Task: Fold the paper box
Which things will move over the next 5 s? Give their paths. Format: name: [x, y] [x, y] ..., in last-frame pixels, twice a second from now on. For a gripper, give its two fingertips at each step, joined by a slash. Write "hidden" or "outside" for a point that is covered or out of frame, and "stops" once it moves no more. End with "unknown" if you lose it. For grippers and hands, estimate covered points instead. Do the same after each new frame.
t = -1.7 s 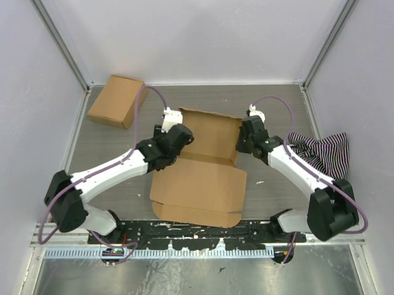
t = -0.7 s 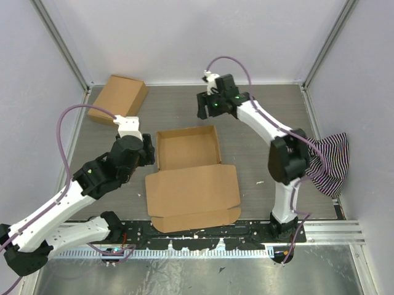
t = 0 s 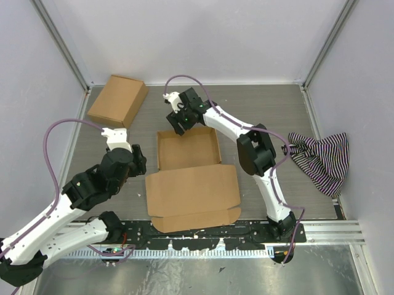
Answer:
brown cardboard box with hinged lid: [192, 181] [195, 164] [196, 150] [194, 151] [194, 151] [196, 150] [201, 151] [207, 156] [209, 157] [202, 153] [198, 155]
small brown cardboard box: [118, 101] [123, 101] [127, 101] [127, 101] [127, 101] [130, 101] [135, 101] [139, 102] [139, 102] [136, 103] [136, 103]
robot's left gripper: [131, 158]/[145, 158] [136, 160]/[149, 159] [150, 160]/[161, 160] [145, 149]/[159, 146] [153, 145]/[163, 142] [146, 157]/[157, 154] [150, 155]/[161, 151] [147, 144]/[158, 139] [118, 141]/[128, 132] [126, 136]/[136, 128] [150, 145]/[160, 138]
robot's right gripper: [176, 133]/[186, 123] [205, 137]/[207, 136] [219, 179]/[231, 181] [214, 172]/[230, 173] [229, 133]/[245, 134] [227, 144]/[229, 144] [231, 175]/[232, 175] [242, 182]/[243, 182] [240, 178]/[241, 178] [231, 169]/[232, 169] [230, 173]/[231, 173]

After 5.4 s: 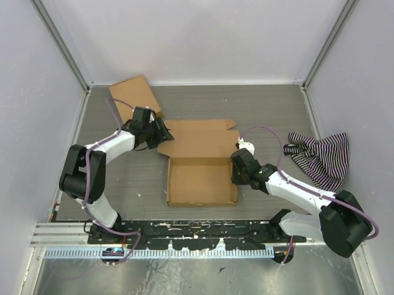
robot's left gripper: [163, 143]/[173, 138] [171, 137]/[183, 136] [169, 143]/[176, 143] [171, 142]/[171, 142] [170, 141]/[170, 141] [169, 139]/[169, 139] [167, 140]/[167, 140] [166, 141]/[166, 141] [165, 139]/[165, 139] [166, 140]/[166, 140] [168, 142]/[168, 142]
robot's right gripper: [232, 178]/[234, 178] [231, 180]/[233, 180] [231, 181]/[232, 181] [231, 181]/[233, 181] [232, 182]/[236, 182] [232, 175]/[241, 175] [235, 161]/[248, 162] [236, 158]/[252, 158] [239, 150]/[254, 152] [239, 141]/[256, 144] [234, 136]/[242, 137]

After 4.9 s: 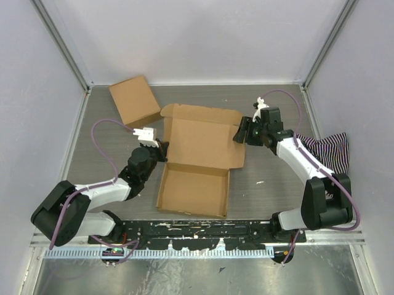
brown cardboard box with hinged lid: [199, 159] [199, 158] [201, 156] [208, 157] [212, 156] [211, 157] [203, 154] [202, 155] [205, 153] [215, 140] [212, 149]
robot's left gripper: [167, 141]/[167, 141] [169, 142]/[169, 142] [161, 139]/[172, 140] [155, 119]/[168, 120] [160, 130]/[174, 133] [171, 127]/[177, 128] [171, 126]/[171, 126] [169, 131]/[169, 131] [173, 131]/[173, 131] [183, 116]/[183, 116] [183, 127]/[183, 127]
robot's right gripper: [234, 139]/[246, 140] [233, 131]/[234, 131] [237, 127]/[238, 127] [246, 129]/[246, 129] [250, 129]/[250, 129] [249, 132]/[249, 131] [243, 127]/[249, 126] [243, 131]/[250, 130] [243, 131]/[243, 131] [251, 114]/[252, 114] [248, 130]/[248, 130]

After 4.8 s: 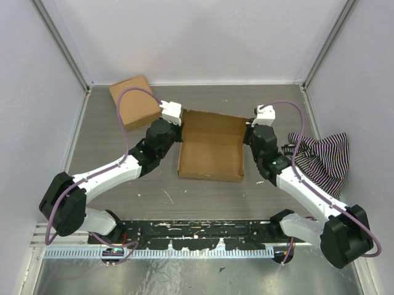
brown cardboard box with hinged lid: [212, 146] [212, 155] [206, 162] [205, 156] [205, 154] stops
robot's left gripper: [183, 123]/[183, 123] [181, 136]/[181, 137] [160, 150]/[171, 152] [151, 162]/[162, 162] [159, 160]/[173, 161] [169, 153]/[182, 153] [177, 147]/[189, 148] [166, 146]/[182, 148] [161, 164]/[176, 166] [168, 166]/[182, 168] [171, 168]/[184, 170]
robot's right gripper: [248, 126]/[248, 126] [246, 138]/[246, 138] [239, 154]/[239, 154] [230, 176]/[246, 176] [229, 152]/[250, 153] [223, 148]/[237, 148] [225, 153]/[237, 154] [232, 151]/[253, 155] [233, 174]/[252, 177] [228, 174]/[246, 175] [224, 178]/[240, 177]

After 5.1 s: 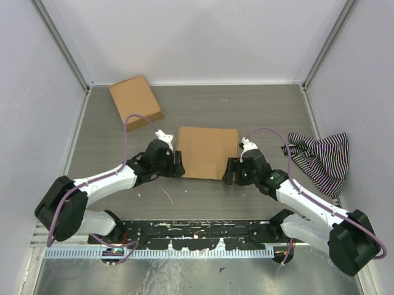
robot's left gripper: [172, 169]/[184, 171] [173, 169]/[183, 170] [172, 169]/[182, 171] [172, 173]/[182, 174] [172, 175]/[182, 176] [173, 176]/[183, 177] [173, 175]/[182, 175] [174, 178]/[182, 178] [173, 178]/[182, 178] [170, 177]/[179, 178] [171, 175]/[179, 175]
robot's right gripper: [224, 178]/[238, 177] [227, 175]/[237, 175] [227, 174]/[238, 174] [226, 180]/[237, 179] [225, 185]/[236, 185] [226, 183]/[236, 183] [224, 182]/[235, 182] [226, 182]/[236, 182] [226, 179]/[237, 178] stops

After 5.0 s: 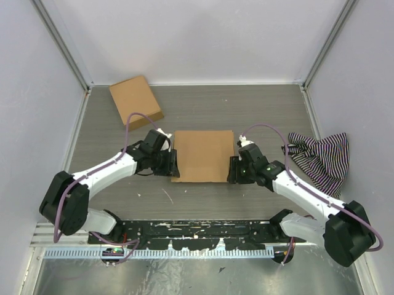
brown cardboard box with hinged lid: [203, 156] [203, 155] [203, 155] [203, 154] [208, 151] [211, 151] [212, 149] stops
robot's left gripper: [171, 175]/[179, 175] [177, 157]/[185, 158] [202, 144]/[210, 145] [209, 146]/[216, 147] [217, 145]/[222, 147] [219, 146]/[224, 147] [216, 146]/[221, 148] [206, 153]/[214, 155] [167, 144]/[188, 148] [135, 160]/[156, 161] [135, 162]/[156, 162]
robot's right gripper: [228, 179]/[238, 179] [234, 177]/[234, 177] [232, 177]/[239, 178] [227, 177]/[228, 177] [226, 171]/[226, 171] [203, 165]/[203, 165] [202, 164]/[202, 164] [215, 160]/[215, 160] [217, 155]/[234, 153] [224, 155]/[242, 154] [227, 157]/[245, 156]

